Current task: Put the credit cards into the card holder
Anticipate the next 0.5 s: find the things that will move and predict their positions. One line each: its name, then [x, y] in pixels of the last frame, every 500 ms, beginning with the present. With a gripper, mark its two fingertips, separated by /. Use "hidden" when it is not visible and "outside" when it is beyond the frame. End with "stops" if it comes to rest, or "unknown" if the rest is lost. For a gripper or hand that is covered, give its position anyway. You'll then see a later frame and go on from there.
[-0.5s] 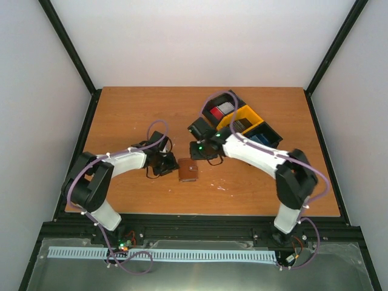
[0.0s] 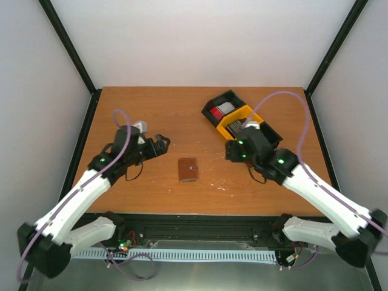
robot's left gripper: [150, 148]/[169, 141] [113, 133]/[134, 128]
robot's right gripper: [226, 144]/[246, 145] [271, 142]/[300, 148]

